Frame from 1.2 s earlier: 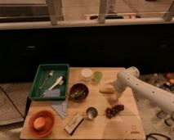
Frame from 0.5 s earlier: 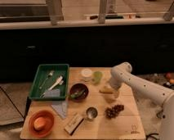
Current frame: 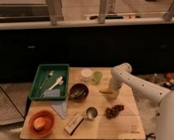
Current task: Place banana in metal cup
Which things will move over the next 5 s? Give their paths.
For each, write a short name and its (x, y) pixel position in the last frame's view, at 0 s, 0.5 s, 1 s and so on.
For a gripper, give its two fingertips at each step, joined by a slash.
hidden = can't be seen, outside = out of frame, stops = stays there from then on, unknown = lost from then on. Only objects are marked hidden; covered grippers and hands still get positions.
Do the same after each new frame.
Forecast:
yellow banana: (108, 90) (107, 91) (107, 92) (106, 92) (106, 93) (106, 94) (105, 95) (105, 95) (104, 96) stops
robot's right gripper: (112, 95)/(109, 91) (111, 93)/(111, 93) (111, 93)/(111, 92) (112, 89)/(111, 88) (111, 89)/(111, 88) (111, 89)/(109, 86) (112, 91)/(107, 84) (113, 95)/(103, 81) (109, 95)/(102, 84) (111, 98)/(102, 85) (113, 100)/(102, 85)

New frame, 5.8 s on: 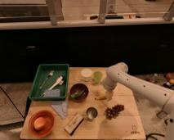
yellow banana: (103, 96) (103, 95) (104, 96) (104, 94) (103, 96) (99, 102) (95, 109) (93, 113) (92, 114) stops
robot's right gripper: (107, 101)/(98, 86) (105, 99)/(102, 92) (105, 96)/(104, 95) (105, 94)/(104, 93) (103, 95)/(102, 94) (101, 101)/(99, 100) (98, 107)/(97, 106) (95, 111)/(94, 111) (95, 114)/(90, 112) (99, 116)/(84, 109) (101, 117)/(82, 108)

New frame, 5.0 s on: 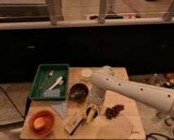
robot's right gripper: (101, 117)/(82, 108) (102, 116)/(83, 107) (103, 112)/(83, 103) stops

